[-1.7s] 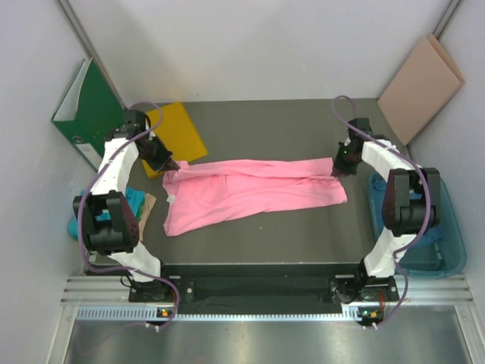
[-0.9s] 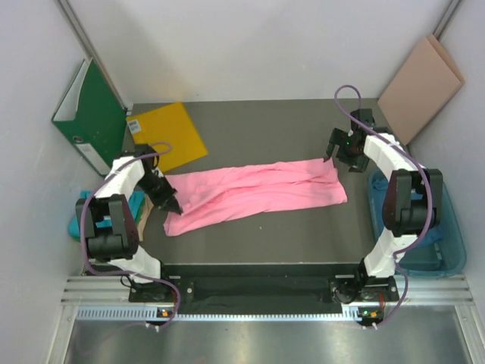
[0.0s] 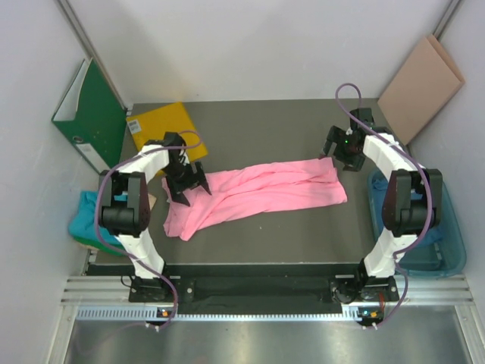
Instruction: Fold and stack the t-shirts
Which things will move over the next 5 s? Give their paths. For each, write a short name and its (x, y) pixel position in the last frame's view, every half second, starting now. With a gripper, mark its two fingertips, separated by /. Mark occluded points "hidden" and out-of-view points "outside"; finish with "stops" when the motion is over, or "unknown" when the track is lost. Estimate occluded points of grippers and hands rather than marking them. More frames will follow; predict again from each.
pink t-shirt: (247, 193) (247, 193) (247, 193) (247, 193) (247, 193) (247, 193) (249, 190) (261, 178) (265, 181) (269, 185) (268, 184)
robot's left gripper: (190, 204)/(210, 193) (202, 196)/(202, 196) (207, 183)/(207, 183) (202, 204)/(226, 201) (185, 187)/(209, 181) (166, 190)/(189, 181) (186, 185)/(186, 185) (211, 134)/(211, 134) (231, 141)/(248, 131) (210, 142)/(231, 132) (236, 183)/(254, 170)
robot's right gripper: (321, 158)/(343, 168) (320, 158)/(341, 169) (319, 158)/(341, 169) (318, 158)/(340, 168) (317, 158)/(339, 167) (318, 159)/(341, 166) (329, 169)/(329, 169) (336, 203)/(336, 203) (314, 214)/(338, 218) (311, 186)/(337, 188) (299, 166)/(323, 166)

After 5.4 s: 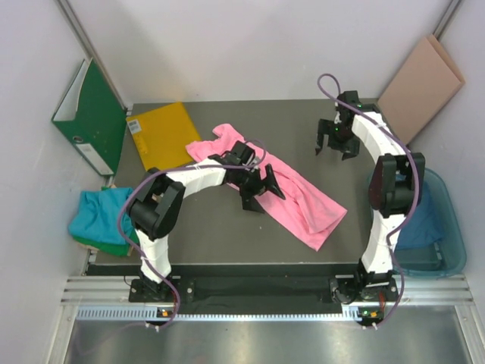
pink t-shirt: (268, 184) (268, 184) (268, 184) (253, 192) (245, 201) (244, 203) (244, 203) (244, 200) (251, 190) (256, 181) (256, 181)
robot's left gripper: (266, 212)/(285, 199) (286, 245)/(309, 237) (311, 238)/(311, 238) (268, 259)/(268, 259) (220, 257)/(248, 255) (195, 192)/(219, 181) (188, 177)/(208, 164) (196, 176)/(215, 162) (215, 181)/(233, 168) (223, 162)/(240, 150) (228, 143)/(245, 131)
robot's right gripper: (318, 154)/(342, 159) (332, 145)/(356, 152) (329, 142)/(352, 150) (326, 144)/(348, 152) (286, 149)/(306, 153) (251, 139)/(267, 145) (230, 139)/(239, 144) (246, 139)/(246, 139) (282, 108)/(295, 121) (260, 118)/(277, 126) (257, 124)/(260, 125)

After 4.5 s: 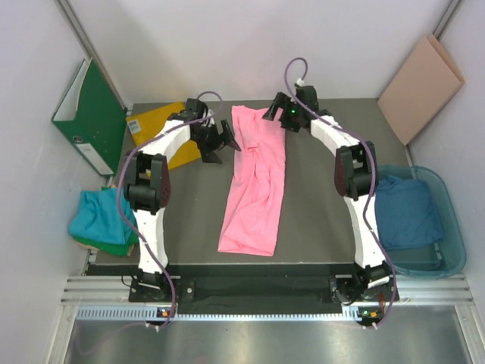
robot's left gripper: (222, 162)/(240, 150) (228, 143)/(245, 131) (229, 153)/(245, 142) (228, 155)/(245, 143) (230, 155)/(244, 146) (237, 154)/(240, 152) (238, 153)/(238, 153) (235, 152)/(235, 152) (222, 154)/(237, 142) (212, 199)/(230, 188) (216, 208)/(233, 193)
robot's right gripper: (263, 118)/(280, 126) (257, 125)/(259, 125) (254, 129)/(263, 133) (253, 129)/(262, 133) (272, 131)/(282, 135) (279, 139)/(289, 143) (281, 149)/(281, 149) (291, 147)/(291, 147) (286, 146)/(306, 150) (271, 179)/(295, 173) (256, 226)/(272, 212)

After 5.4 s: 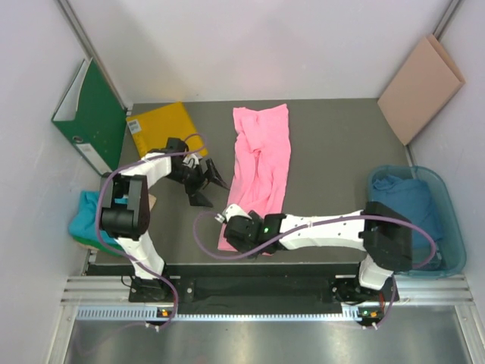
robot's right gripper: (251, 248)/(263, 233) (253, 249)/(259, 241) (252, 248)/(259, 239) (252, 246)/(257, 239) (256, 242)/(259, 239) (261, 237)/(261, 237) (267, 239)/(268, 238) (269, 242)/(272, 239) (271, 241)/(272, 240) (282, 243)/(283, 242) (283, 254)/(299, 239)

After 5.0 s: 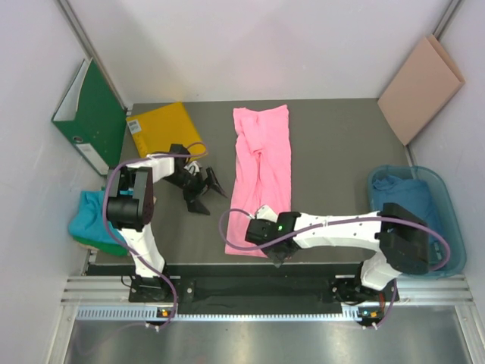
robot's left gripper: (210, 212)/(227, 197) (217, 172)/(235, 159) (241, 136)/(256, 124) (241, 148)/(256, 136) (233, 152)/(248, 139) (219, 144)/(233, 130) (218, 145)/(233, 131) (212, 145)/(227, 132) (212, 147)/(227, 134) (212, 149)/(227, 135) (212, 151)/(227, 138)
robot's right gripper: (283, 254)/(300, 238) (276, 160)/(305, 152) (280, 150)/(294, 150) (257, 131)/(265, 133) (255, 137)/(260, 139) (256, 139)/(261, 141) (256, 142)/(262, 143) (258, 146)/(259, 146) (249, 137)/(249, 137) (246, 142)/(259, 145) (259, 135)/(268, 140)

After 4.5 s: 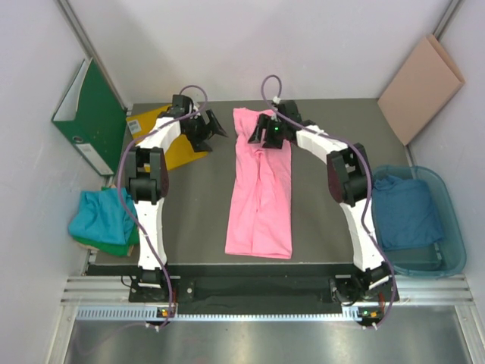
robot's right gripper: (249, 142)/(262, 145) (259, 135)/(267, 140) (259, 144)/(266, 148) (257, 145)/(264, 148) (256, 142)/(263, 146) (251, 137)/(258, 140) (253, 140)/(260, 143) (255, 143)/(261, 145) (252, 141)/(256, 143) (254, 152)/(254, 152) (248, 144)/(248, 144)

